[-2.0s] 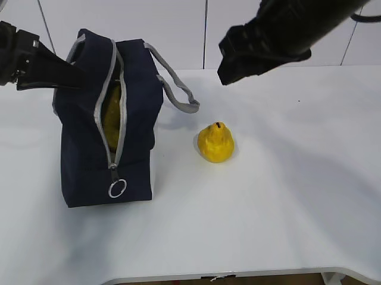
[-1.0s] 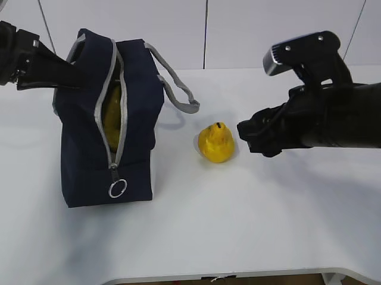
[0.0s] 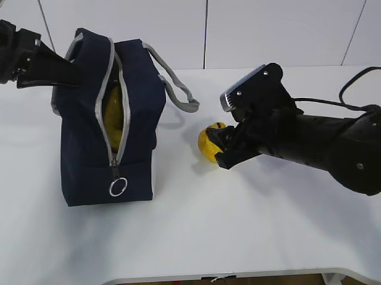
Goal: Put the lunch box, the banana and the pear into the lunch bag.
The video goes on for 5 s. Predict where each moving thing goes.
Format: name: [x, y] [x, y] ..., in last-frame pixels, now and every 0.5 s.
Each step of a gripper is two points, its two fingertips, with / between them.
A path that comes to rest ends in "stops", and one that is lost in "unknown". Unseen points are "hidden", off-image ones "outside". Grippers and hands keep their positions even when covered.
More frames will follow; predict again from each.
yellow pear: [216, 142] [216, 142] [216, 142] [216, 142] [216, 142] [216, 142] [215, 142] [215, 141] [215, 140] [216, 135] [225, 91]
robot's left gripper: [84, 79]/[84, 79] [83, 79]/[84, 79] [83, 79]/[84, 79] [83, 79]/[84, 79] [83, 79]/[84, 78] [83, 79]/[84, 78] [83, 79]/[84, 78] [83, 79]/[84, 78] [83, 79]/[84, 78] [83, 79]/[84, 78] [86, 69]/[86, 68]
robot's right gripper: [208, 136]/[230, 117] [207, 129]/[232, 114] [199, 135]/[223, 119] [199, 137]/[224, 122] [200, 138]/[225, 125] [200, 135]/[225, 123] [205, 132]/[220, 125] [207, 131]/[219, 125] [207, 131]/[219, 125] [207, 124]/[219, 118] [219, 81]/[233, 74]

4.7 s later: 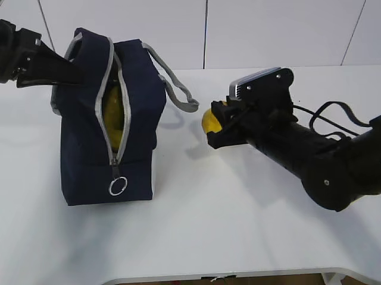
navy lunch bag: [109, 119] [114, 112] stops
yellow pear: [220, 121] [229, 67] [182, 37] [164, 55] [145, 73] [129, 91] [123, 113] [122, 119] stops
robot's left gripper: [83, 78]/[84, 78] [86, 67]/[87, 67] stops
robot's right gripper: [212, 110]/[225, 104] [223, 51]/[239, 43] [171, 23]/[185, 5] [135, 25]/[147, 10] [126, 26]/[142, 18] [111, 69]/[125, 61] [96, 62]/[120, 50] [125, 46]/[152, 38] [155, 22]/[184, 25] [152, 32]/[179, 38] [142, 57]/[168, 61]

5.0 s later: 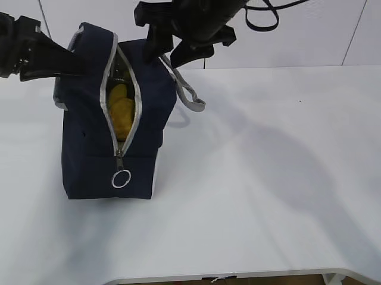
navy lunch bag: [114, 112] [115, 112] [120, 112] [158, 113] [202, 117] [220, 118] [229, 117] [232, 120] [235, 124] stops
yellow pear: [122, 119] [122, 119] [127, 118] [140, 116] hidden hidden hidden hidden hidden hidden hidden
robot's left gripper: [86, 69]/[87, 68] [86, 69]/[87, 68] [93, 70]/[93, 69] [124, 69]/[124, 69] [182, 78]/[182, 78] [190, 78]/[191, 78] [207, 75]/[208, 75] [206, 85]/[208, 84] [207, 85]/[208, 84] [208, 85]/[209, 85] [209, 89]/[220, 88]
robot's right gripper: [142, 60]/[168, 64] [145, 69]/[158, 70] [152, 67]/[153, 67] [183, 56]/[184, 55] [232, 59]/[233, 59] [245, 60]/[246, 60] [256, 56]/[257, 56] [250, 58]/[263, 55] [261, 33]/[284, 29] [283, 65]/[306, 56] [294, 104]/[314, 92]

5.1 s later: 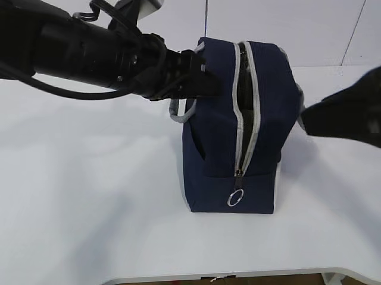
robot's left gripper: [207, 90]/[224, 88] [212, 82]/[230, 84] [199, 89]/[216, 97] [189, 113]/[206, 119] [198, 118]/[216, 122] [209, 123]/[210, 123] [210, 124]/[211, 124] stops
robot's right gripper: [303, 124]/[322, 111] [314, 169]/[331, 150] [308, 190]/[322, 168] [306, 183]/[321, 161] [306, 183]/[321, 161] [307, 200]/[318, 172] [257, 216]/[265, 190] [254, 205]/[263, 183] [244, 220]/[254, 201] [225, 218]/[234, 199] [218, 217]/[228, 199]

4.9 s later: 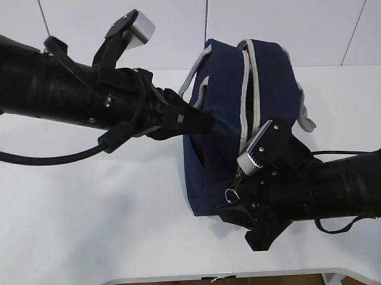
robot's right gripper: [218, 218]/[228, 199] [223, 213]/[232, 199] [227, 207]/[228, 205] [228, 206]/[228, 205] [237, 194]/[238, 193] [242, 187]/[243, 186] [241, 210]/[242, 209] [257, 201]/[258, 200] [265, 172]/[266, 171] [265, 153]/[266, 152] [262, 134]/[263, 134]

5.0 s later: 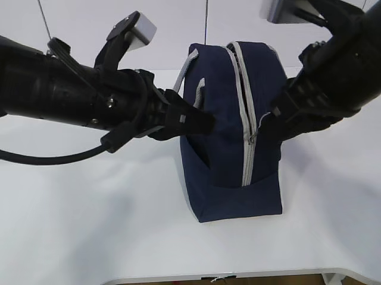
navy lunch bag: [235, 130] [233, 130] [232, 130] [228, 130] [228, 130] [227, 129] [227, 129] [228, 131] [228, 134] [227, 134] [225, 131]
robot's left gripper: [211, 125]/[211, 125] [211, 125]/[211, 125] [210, 124]/[210, 124] [207, 122]/[207, 122] [204, 125]/[204, 125] [203, 128]/[203, 128] [204, 129]/[204, 129] [203, 132]/[203, 132] [203, 133]/[203, 133] [193, 132]/[193, 132] [183, 124]/[183, 124]
robot's right gripper: [262, 134]/[263, 134] [247, 109]/[248, 109] [243, 73]/[244, 73] [226, 47]/[227, 47] [233, 26]/[234, 26] [235, 21]/[236, 21] [236, 20]/[237, 20] [237, 31]/[238, 31] [243, 46]/[243, 46] [242, 45]/[243, 45] [244, 40]/[244, 40]

